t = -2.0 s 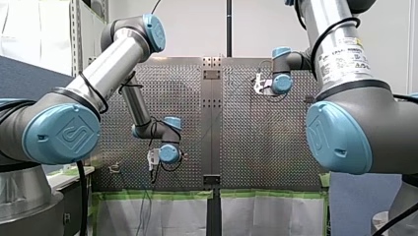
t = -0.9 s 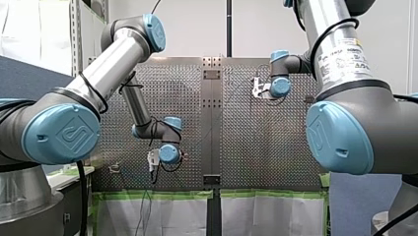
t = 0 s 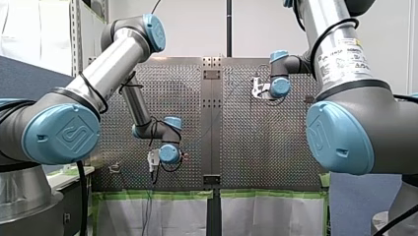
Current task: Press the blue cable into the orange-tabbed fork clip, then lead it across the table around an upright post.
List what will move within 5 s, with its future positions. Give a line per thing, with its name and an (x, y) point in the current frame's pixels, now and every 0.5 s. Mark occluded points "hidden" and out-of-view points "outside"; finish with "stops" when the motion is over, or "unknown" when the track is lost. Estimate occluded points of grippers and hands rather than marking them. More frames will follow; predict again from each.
robot's left gripper: (178, 156) (179, 156) (184, 154) (187, 149) (192, 135) (200, 130) (208, 120) (215, 109) (221, 96) (226, 84) (229, 80)
robot's right gripper: (272, 94) (272, 94) (273, 94) (272, 94) (272, 95) (272, 95) (273, 96) (277, 97) (281, 101) (286, 101) (287, 102)

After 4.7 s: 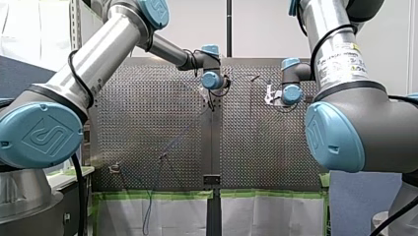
blue cable: (178, 149) (179, 149) (180, 148) (180, 147) (181, 147) (181, 146) (183, 144) (186, 142) (188, 140) (189, 139) (192, 138)
robot's left gripper: (227, 81) (232, 78) (233, 78) (235, 78) (233, 81) (231, 85) stops
robot's right gripper: (286, 101) (288, 102) (289, 106) (289, 107) (288, 108) (288, 113) (288, 116) (290, 127) (291, 128) (292, 130) (294, 139)

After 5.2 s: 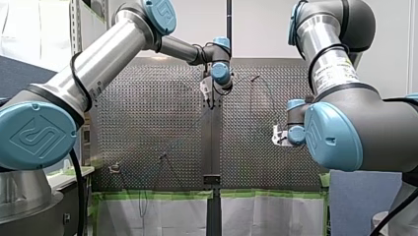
blue cable: (193, 137) (197, 135) (201, 133) (203, 132) (206, 131) stops
robot's left gripper: (228, 85) (227, 85) (227, 85) (226, 85) (225, 85) (225, 86) (225, 87) (229, 92) (232, 97) (230, 99) (231, 81)
robot's right gripper: (295, 140) (299, 150) (302, 162) (305, 164) (310, 171) stops

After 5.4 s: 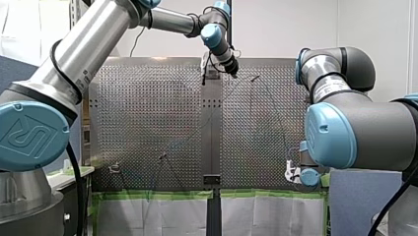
robot's left gripper: (235, 71) (240, 67) (237, 67) (236, 68) (234, 66) (227, 54) (222, 41) (218, 36) (219, 47) (219, 57) (218, 67)

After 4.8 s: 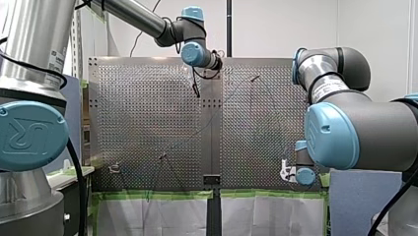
robot's left gripper: (218, 63) (217, 73) (214, 83) (210, 92) (205, 101) (199, 110) (185, 130) (180, 143) stops

